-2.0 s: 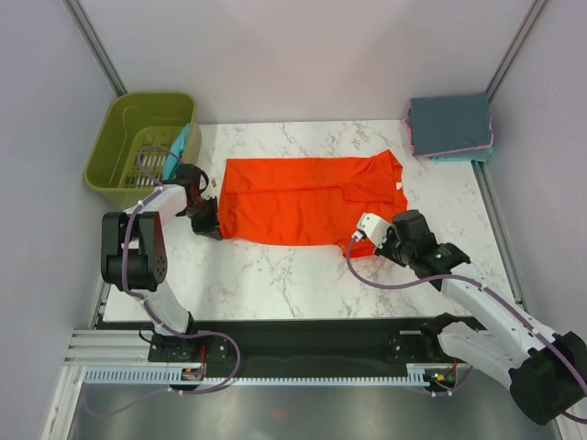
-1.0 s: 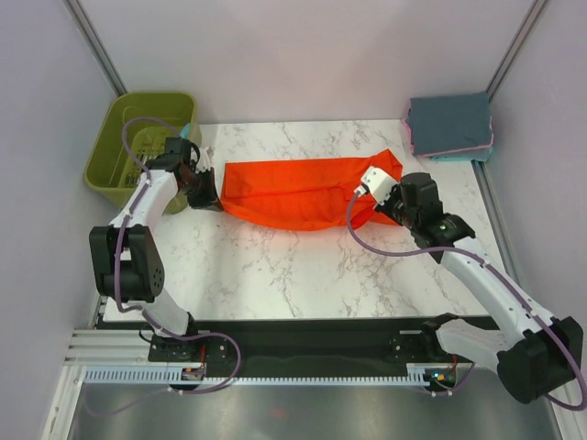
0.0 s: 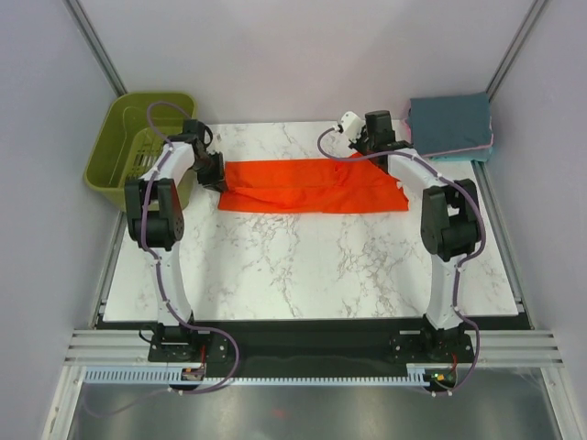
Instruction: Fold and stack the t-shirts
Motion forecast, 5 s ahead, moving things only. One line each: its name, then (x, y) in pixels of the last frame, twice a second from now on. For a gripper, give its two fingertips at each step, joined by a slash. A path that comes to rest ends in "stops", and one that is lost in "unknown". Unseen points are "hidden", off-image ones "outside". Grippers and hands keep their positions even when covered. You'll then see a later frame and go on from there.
orange t-shirt: (314, 187) (314, 187) (314, 187) (314, 187) (314, 187) (314, 187) (314, 187) (314, 185) (309, 187) (301, 201) (301, 201)
robot's left gripper: (223, 191)/(227, 190) (217, 169)/(238, 166) (239, 192)/(243, 191) (241, 198)/(241, 198) (238, 181)/(239, 181) (230, 165)/(245, 164) (233, 194)/(250, 193) (237, 199)/(253, 199) (247, 230)/(264, 234) (266, 237)/(283, 249) (258, 206)/(276, 217)
robot's right gripper: (372, 146)/(373, 145) (376, 146)/(396, 131) (365, 183)/(381, 172) (360, 195)/(376, 186) (360, 196)/(376, 186) (368, 180)/(388, 171) (369, 184)/(389, 183) (360, 178)/(379, 179) (347, 155)/(365, 156) (328, 148)/(347, 148) (361, 143)/(380, 149)

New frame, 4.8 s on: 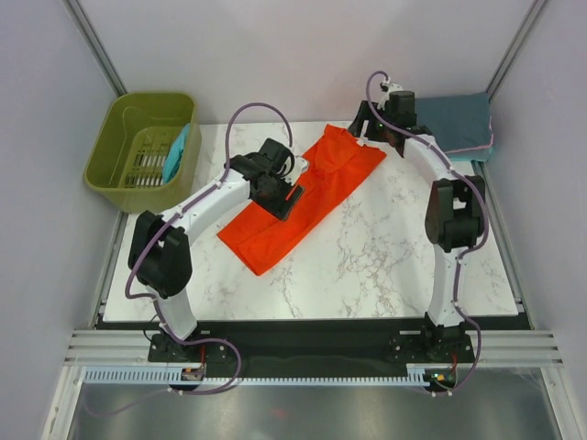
orange t-shirt: (301, 201) (301, 201) (299, 199) (306, 206) (310, 209) stops
robot's left gripper: (268, 206)/(286, 218) (245, 212)/(264, 220) (251, 222)/(267, 228) (274, 245)/(289, 256) (286, 249)/(301, 261) (295, 251)/(309, 266) (288, 192)/(311, 210) (262, 264)/(283, 260) (268, 274)/(285, 265) (273, 279)/(286, 270) (280, 278)/(283, 276)
robot's right gripper: (349, 131)/(368, 134) (358, 169)/(376, 176) (359, 164)/(366, 167) (344, 154)/(352, 157) (331, 147)/(339, 149) (327, 142)/(340, 146) (359, 139)/(377, 145) (349, 261)/(366, 273) (341, 269)/(355, 280) (338, 275)/(347, 283) (339, 279)/(342, 282)

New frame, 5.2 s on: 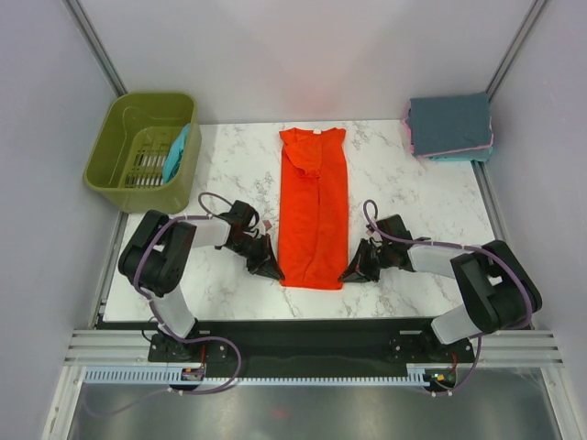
orange t-shirt: (314, 209) (314, 192) (313, 177) (313, 173) (313, 173) (313, 173) (313, 173) (313, 174) (310, 175) (312, 182) (311, 186)
robot's left gripper: (284, 278)/(284, 278) (288, 235)/(288, 235) (288, 184)/(288, 184) (284, 177)/(293, 172) (269, 198)/(282, 188) (273, 218)/(284, 208) (277, 219)/(287, 209) (282, 218)/(285, 215) (283, 217)/(283, 217) (280, 205)/(280, 205) (280, 181)/(280, 181)
robot's right gripper: (340, 280)/(340, 280) (342, 230)/(342, 230) (343, 187)/(343, 187) (335, 172)/(343, 178) (350, 193)/(360, 200) (347, 214)/(356, 223) (337, 213)/(346, 221) (339, 218)/(342, 220) (342, 210)/(342, 210) (350, 202)/(350, 202) (344, 178)/(344, 178)

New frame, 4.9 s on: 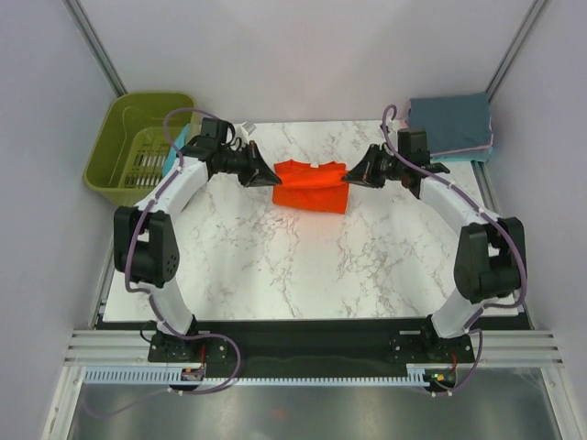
orange t-shirt: (311, 186) (309, 182) (310, 183) (310, 183) (310, 183) (312, 183) (312, 183) (312, 183) (348, 165) (388, 129) (413, 112)
robot's left gripper: (280, 182)/(280, 182) (278, 160)/(284, 157) (274, 155)/(289, 151) (285, 181)/(298, 176) (288, 196)/(302, 190) (291, 198)/(304, 193) (291, 198)/(305, 193) (292, 198)/(307, 193) (277, 171)/(296, 172) (262, 170)/(282, 174) (259, 177)/(280, 181)
robot's right gripper: (345, 179)/(345, 179) (338, 162)/(339, 163) (341, 158)/(355, 164) (343, 181)/(355, 190) (338, 175)/(348, 185) (332, 177)/(341, 187) (329, 180)/(335, 188) (329, 188)/(329, 188) (357, 164)/(357, 164) (394, 117)/(394, 117) (420, 104)/(420, 104)

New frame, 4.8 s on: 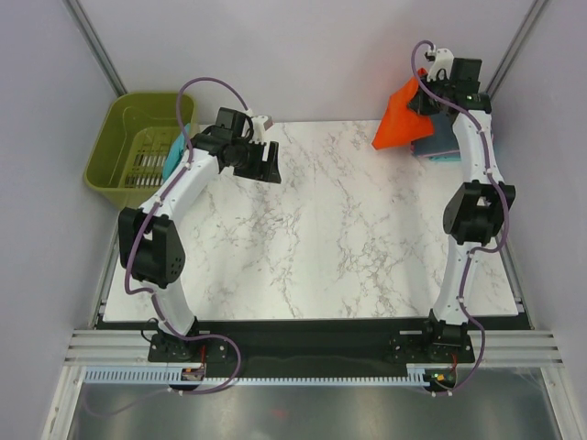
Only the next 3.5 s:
orange t-shirt: (407, 114) (426, 107) (433, 108) (438, 113) (445, 107) (451, 107) stops
robot's left gripper: (260, 177)/(280, 181) (259, 177)/(280, 181) (260, 177)/(280, 181) (257, 185)/(279, 189) (261, 186)/(282, 192) (263, 187)/(285, 194) (261, 158)/(284, 167) (216, 138)/(247, 146)
robot's right gripper: (411, 105)/(411, 105) (435, 98)/(435, 98) (446, 97)/(446, 97) (455, 108)/(455, 108) (471, 96)/(471, 96) (467, 94)/(497, 94) (503, 24)/(547, 27) (371, 179)/(395, 183)

